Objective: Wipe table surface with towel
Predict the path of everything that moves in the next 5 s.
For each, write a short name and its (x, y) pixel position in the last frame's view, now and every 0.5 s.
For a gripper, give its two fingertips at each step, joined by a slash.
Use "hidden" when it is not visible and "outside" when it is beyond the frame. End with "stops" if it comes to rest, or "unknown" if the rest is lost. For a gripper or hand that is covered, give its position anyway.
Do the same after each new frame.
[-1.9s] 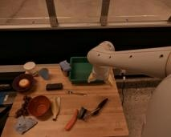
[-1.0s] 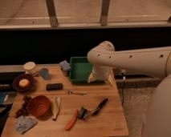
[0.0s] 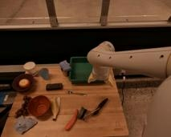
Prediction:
robot's right gripper: (91, 82)/(111, 85) (76, 87)/(96, 85) (48, 96)/(69, 88) (42, 99)/(63, 90) (39, 102)/(60, 91) (20, 120)/(41, 104) (13, 129)/(34, 110) (8, 131)/(28, 111) outside/(14, 115) outside/(19, 120) outside/(28, 121)

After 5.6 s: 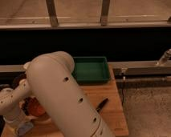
gray-blue towel: (24, 127) (19, 131) (17, 128) (23, 115) (43, 99) (51, 96) (65, 96) (79, 96) (89, 97) (97, 97) (96, 96)
robot's right gripper: (15, 135)/(26, 125) (18, 132)/(19, 130) (15, 130)/(16, 128) (20, 115)/(21, 114) (43, 97)/(44, 96) (51, 94)/(52, 93) (55, 94)/(56, 94) (76, 94)/(77, 94) (97, 94)/(98, 94) (96, 94)/(97, 94) (94, 96)/(95, 96)

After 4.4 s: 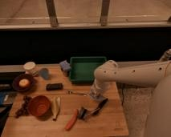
gray-blue towel: (97, 98) (96, 97) (96, 95) (94, 94) (92, 95) (93, 98) (101, 96) (99, 93) (95, 96) (98, 104) (102, 99)
robot's right gripper: (97, 94)/(98, 94) (95, 96)/(96, 96) (95, 95)/(96, 95) (95, 92)/(96, 91) (93, 92)/(94, 92) (93, 97)/(94, 97) (101, 95)/(102, 95) (100, 90)/(101, 90) (95, 92)/(96, 92) (97, 100)/(98, 100) (101, 95)/(102, 95)

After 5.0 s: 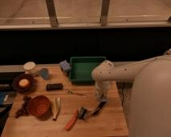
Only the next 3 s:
gray-blue towel: (102, 99) (98, 94) (89, 94) (91, 98) (92, 96) (93, 92) (93, 90)
robot's right gripper: (101, 95)/(102, 95) (100, 90)/(101, 90) (89, 91)/(90, 91) (89, 95)/(90, 94) (100, 96)/(101, 96) (98, 90)/(99, 90) (92, 89)/(93, 88)

